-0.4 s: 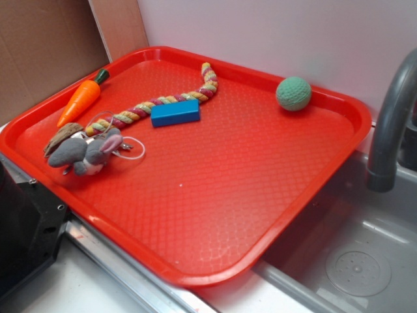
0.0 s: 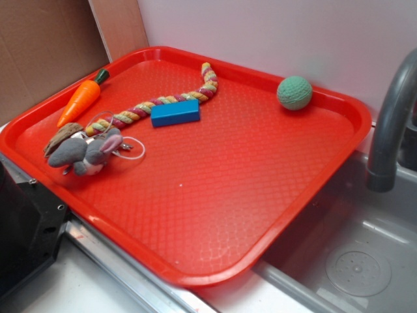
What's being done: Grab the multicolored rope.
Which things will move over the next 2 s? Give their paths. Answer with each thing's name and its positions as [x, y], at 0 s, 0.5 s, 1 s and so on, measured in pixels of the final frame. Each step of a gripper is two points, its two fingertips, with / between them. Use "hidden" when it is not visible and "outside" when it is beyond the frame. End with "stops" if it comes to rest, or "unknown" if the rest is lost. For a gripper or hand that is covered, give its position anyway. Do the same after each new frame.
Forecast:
multicolored rope: [163, 102] [163, 102] [163, 102] [157, 103] [147, 105]
blue block: [175, 113] [175, 113] [175, 113] [171, 115] [164, 119]
gray plush rabbit: [88, 152] [88, 152] [88, 152] [84, 154] [78, 158]
robot's right gripper: outside [94, 20]/[134, 30] [164, 75]/[202, 82] [200, 88]/[232, 100] [183, 91]/[199, 98]

